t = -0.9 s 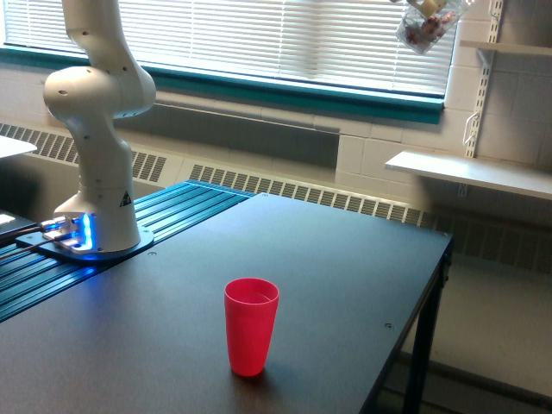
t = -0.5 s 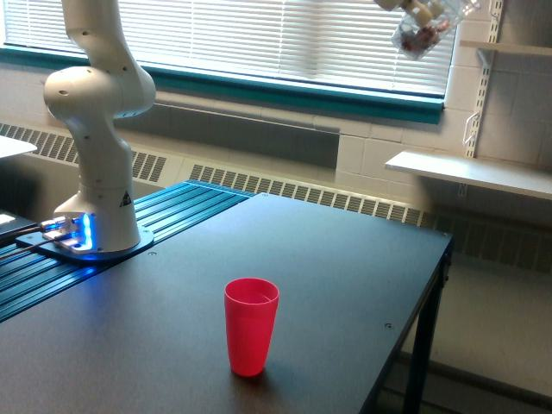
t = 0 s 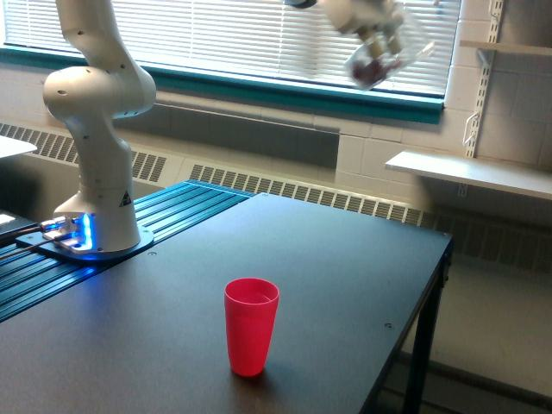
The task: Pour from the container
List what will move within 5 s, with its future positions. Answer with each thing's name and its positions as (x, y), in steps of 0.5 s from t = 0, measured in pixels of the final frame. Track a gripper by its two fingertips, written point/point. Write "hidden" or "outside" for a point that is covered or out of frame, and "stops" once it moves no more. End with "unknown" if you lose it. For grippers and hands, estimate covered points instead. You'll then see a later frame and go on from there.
clear plastic cup: (388, 52) (319, 97) (258, 126) (242, 182) (242, 205) (245, 215) (247, 224) (249, 231) (255, 230) (256, 230) (251, 227)
wrapped candies: (372, 72) (298, 112) (248, 138) (232, 189) (234, 206) (242, 216) (250, 225) (257, 233) (263, 232) (262, 235) (251, 245)
gripper: (385, 50)/(387, 50) (316, 97)/(319, 96) (253, 129)/(258, 129) (238, 177)/(243, 177) (241, 198)/(246, 198) (248, 216)/(252, 217) (256, 218)/(261, 219) (256, 219)/(261, 220) (266, 217)/(270, 218) (264, 215)/(268, 217) (257, 214)/(262, 215)

